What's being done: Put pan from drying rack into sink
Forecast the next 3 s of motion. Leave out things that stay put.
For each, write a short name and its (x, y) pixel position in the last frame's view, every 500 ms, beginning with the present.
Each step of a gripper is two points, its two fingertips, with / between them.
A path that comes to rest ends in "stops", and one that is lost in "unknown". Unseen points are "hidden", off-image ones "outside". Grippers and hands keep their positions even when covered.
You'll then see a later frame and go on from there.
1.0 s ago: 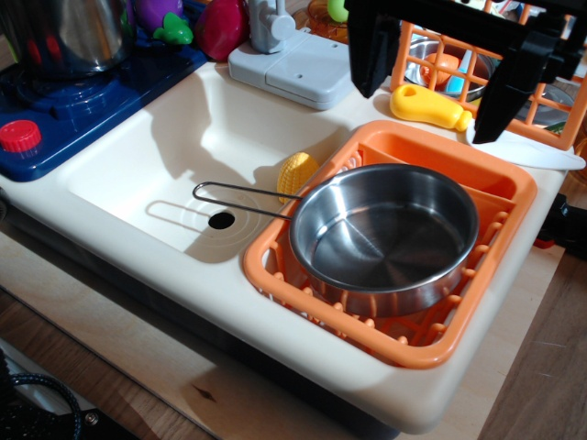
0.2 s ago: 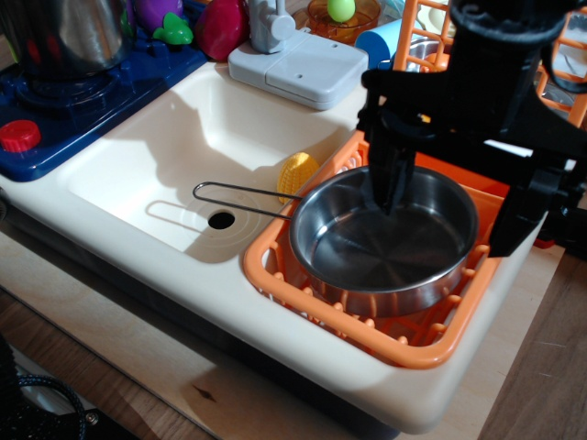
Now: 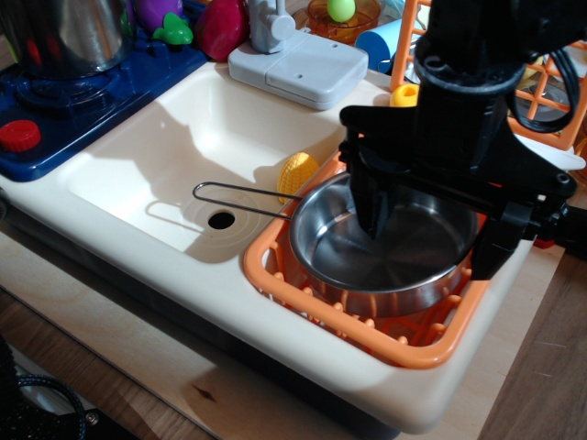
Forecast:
small steel pan with wire handle: (380, 237) (377, 236) (372, 235) (333, 186) (274, 117) (241, 148) (207, 184)
black robot gripper: (374, 239)/(478, 280) (406, 260)/(467, 283) (434, 280)/(460, 291) (391, 215)/(416, 226) (327, 141)/(350, 151) (288, 155)/(313, 167) (251, 156)/(280, 172)

